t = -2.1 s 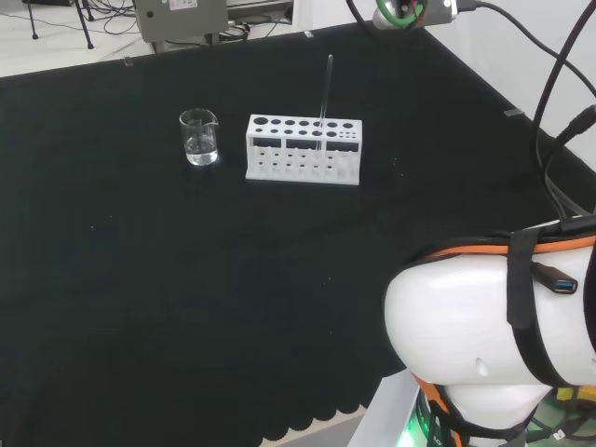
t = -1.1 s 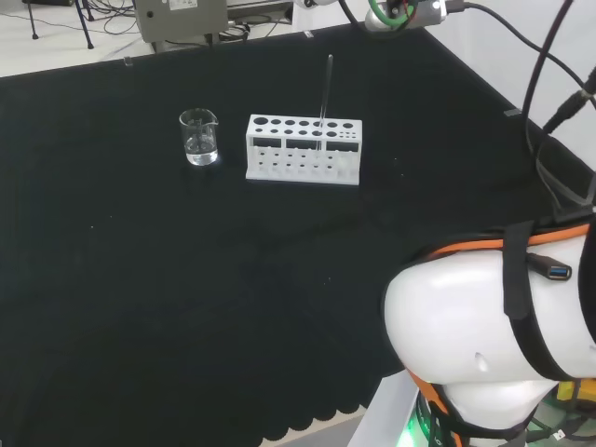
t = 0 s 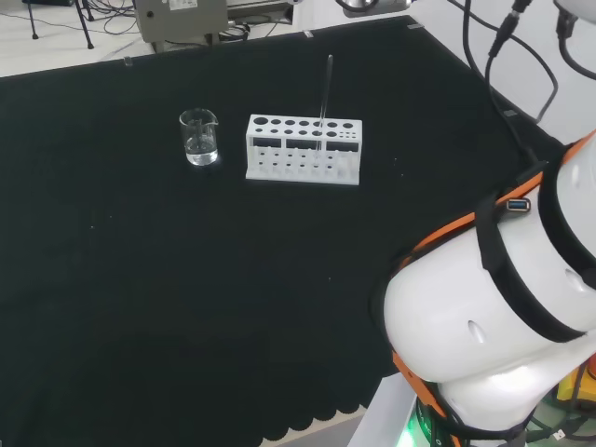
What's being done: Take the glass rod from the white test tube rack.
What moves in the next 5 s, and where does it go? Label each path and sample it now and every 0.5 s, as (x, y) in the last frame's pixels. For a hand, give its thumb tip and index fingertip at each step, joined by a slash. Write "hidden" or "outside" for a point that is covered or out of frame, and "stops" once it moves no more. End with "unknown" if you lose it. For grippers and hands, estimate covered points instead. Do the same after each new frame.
white robot hand: outside (294, 7)/(288, 2) (306, 8)/(299, 2) (315, 17)/(309, 12) (316, 35)/(310, 29) (318, 45)/(312, 39) (320, 55)/(314, 48) (322, 65)/(315, 58) (326, 72)/(317, 67) (329, 75)/(320, 69) (332, 77)/(323, 71)

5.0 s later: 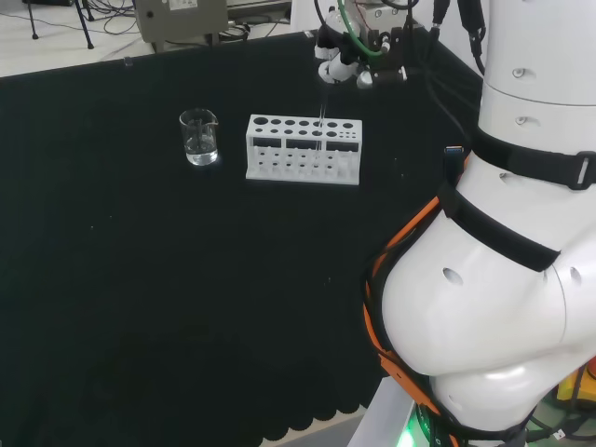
clear glass rod: (323, 110) (322, 110) (323, 110) (323, 110) (323, 110) (322, 110) (319, 108) (319, 101) (319, 95) (319, 86) (316, 74)
white robot hand: (332, 77)/(323, 71) (333, 78)/(325, 72) (327, 79)/(318, 74) (323, 79)/(314, 74) (329, 78)/(320, 72) (330, 77)/(322, 72) (324, 75)/(316, 71) (325, 65)/(316, 60) (325, 54)/(317, 50) (325, 46)/(317, 43) (324, 37)/(314, 34)

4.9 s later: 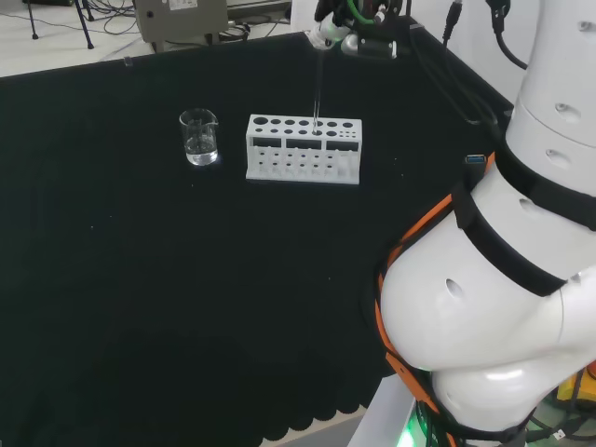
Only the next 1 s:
clear glass rod: (319, 77) (307, 63) (302, 63)
white robot hand: (326, 40)/(317, 38) (315, 22)/(304, 19) (310, 21)/(301, 19)

